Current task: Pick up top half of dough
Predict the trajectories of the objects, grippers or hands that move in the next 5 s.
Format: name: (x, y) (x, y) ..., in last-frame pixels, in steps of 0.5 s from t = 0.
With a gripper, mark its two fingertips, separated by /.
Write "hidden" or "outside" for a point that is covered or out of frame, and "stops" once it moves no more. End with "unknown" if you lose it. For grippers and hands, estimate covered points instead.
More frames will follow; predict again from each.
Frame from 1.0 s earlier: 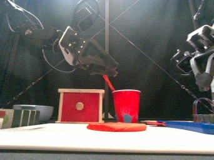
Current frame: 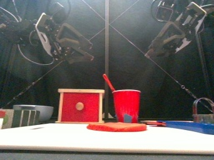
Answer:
orange dough half: (118, 125) (118, 125) (118, 125) (118, 125) (118, 125) (118, 125) (118, 125) (116, 125) (113, 125) (110, 125) (109, 125)
orange dough half: (117, 128) (117, 128) (117, 128) (117, 128) (117, 128) (117, 128) (117, 128) (115, 128) (111, 128) (107, 128) (107, 128)
left gripper: (92, 46)/(93, 59) (88, 48)/(90, 60) (84, 49)/(86, 61) (80, 51)/(83, 63) (79, 51)/(82, 62) (78, 50)/(81, 62) (76, 48)/(80, 60) (76, 49)/(79, 61) stops
right gripper: (145, 55)/(148, 57) (141, 64)/(145, 69) (137, 72)/(142, 81) (132, 81)/(139, 93) (146, 72)/(148, 85) (134, 102)/(142, 115) (123, 108)/(137, 121) (118, 113)/(133, 124) (113, 118)/(125, 124) (114, 122)/(121, 124) (114, 123)/(120, 124)

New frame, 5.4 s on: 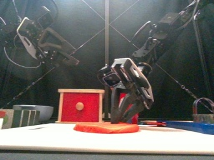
orange dough half: (109, 125) (120, 110) (125, 100) (149, 123) (149, 123) (149, 123) (147, 123) (142, 124) (138, 124) stops
orange dough half: (106, 129) (119, 123) (121, 128) stops
left gripper: (75, 50)/(79, 63) (75, 50)/(79, 63) (75, 52)/(78, 64) (75, 54)/(78, 66) (75, 56)/(78, 68) (75, 58)/(78, 69) (75, 57)/(78, 69) (76, 57)/(79, 69) (79, 59)/(82, 70) (80, 60)/(83, 71) (81, 60)/(84, 71)
right gripper: (114, 124)/(119, 124) (123, 101)/(127, 102) (124, 84)/(128, 84) (137, 94)/(142, 96) (145, 102)/(159, 112) (146, 108)/(167, 123) (139, 112)/(163, 126) (132, 107)/(154, 121) (129, 91)/(143, 107) (137, 102)/(148, 114) (141, 116)/(153, 123)

